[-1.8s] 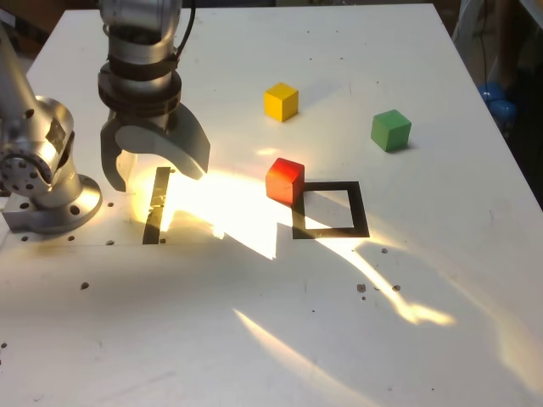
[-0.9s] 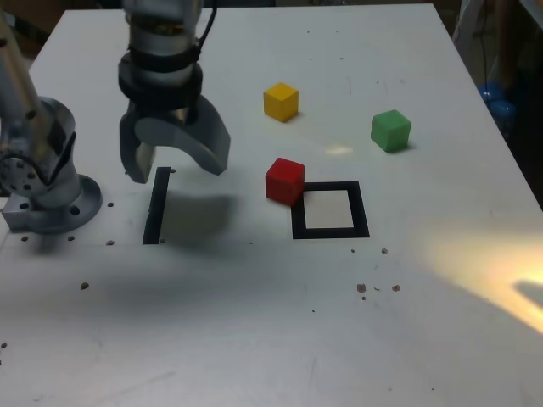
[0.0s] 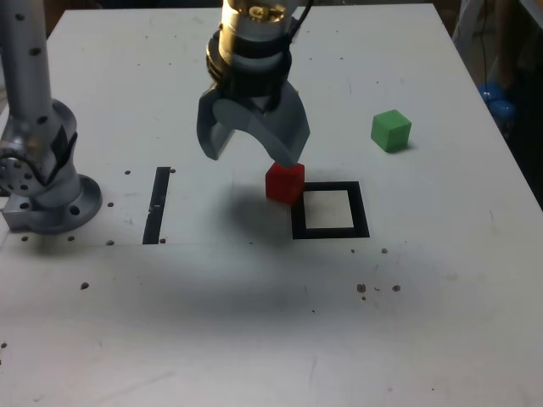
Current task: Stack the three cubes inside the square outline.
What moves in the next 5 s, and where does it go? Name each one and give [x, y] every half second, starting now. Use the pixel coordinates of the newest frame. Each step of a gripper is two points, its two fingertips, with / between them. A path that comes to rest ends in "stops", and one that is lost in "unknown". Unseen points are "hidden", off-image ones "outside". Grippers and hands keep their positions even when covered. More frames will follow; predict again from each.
red cube: [285, 181] [285, 181] [285, 181] [282, 181] [286, 178] [302, 179] [314, 189] [326, 199] [332, 201] stops
gripper: [292, 180]/[225, 153] [309, 201]/[249, 169] [307, 208]/[263, 184] [291, 197]/[267, 184] [291, 197]/[268, 185] [323, 190]/[296, 182] [327, 207]/[300, 199] [340, 214]/[313, 206] [378, 225]/[311, 208] [374, 184]/[303, 172] [328, 136]/[261, 124]

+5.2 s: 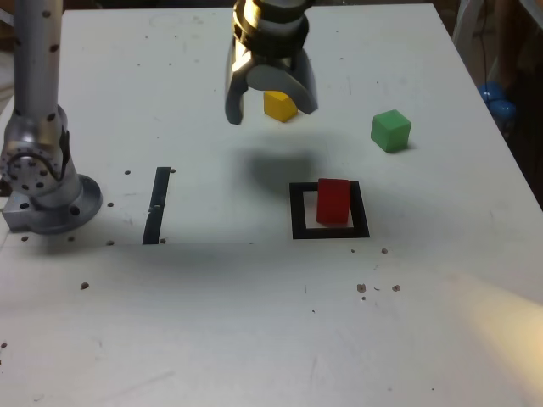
yellow cube: [281, 102] [281, 102] [281, 102] [281, 102] [281, 102] [282, 102] [296, 104] [309, 106] [319, 131] [327, 163] [332, 170]
gripper: [309, 126]/[244, 116] [300, 101]/[243, 103] [302, 96]/[253, 102] [301, 100]/[258, 105] [302, 112]/[266, 115] [288, 115]/[271, 116] [290, 114]/[273, 115] [319, 114]/[298, 114] [330, 144]/[306, 141] [341, 179]/[315, 173] [345, 190]/[319, 183]

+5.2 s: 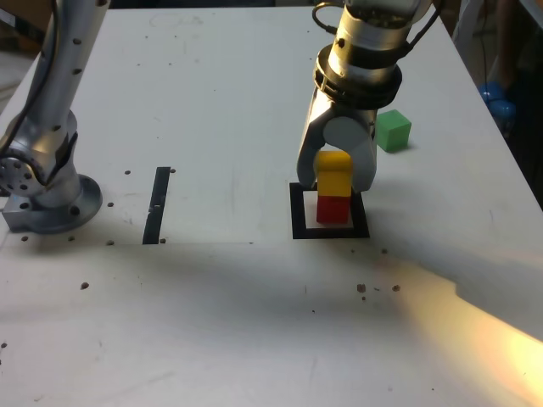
green cube: [391, 131] [391, 131] [391, 131] [391, 131] [391, 131] [391, 131] [393, 131] [388, 127] [374, 118] [352, 117] [331, 129]
gripper: [372, 196]/[319, 183] [386, 202]/[313, 183] [392, 148]/[319, 136] [429, 124]/[360, 125] [426, 128]/[367, 133] [419, 132]/[379, 136] [404, 132]/[383, 134] [404, 133]/[383, 135] [397, 116]/[375, 118] [365, 113]/[339, 113] [352, 127]/[324, 127]

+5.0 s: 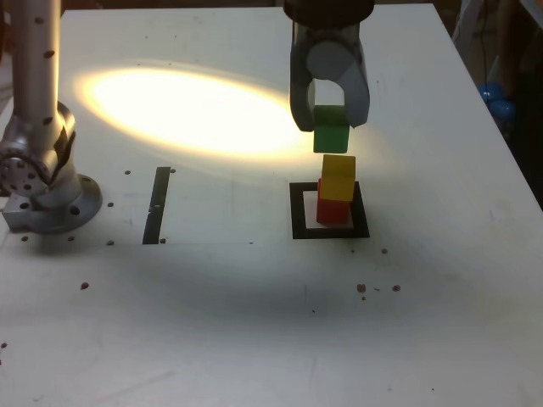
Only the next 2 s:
green cube: [331, 129] [337, 141] [343, 149] [341, 153] [340, 153]
gripper: [352, 127]/[324, 127] [359, 145]/[331, 144] [396, 149]/[332, 147] [406, 130]/[322, 129] [315, 103]/[233, 101]

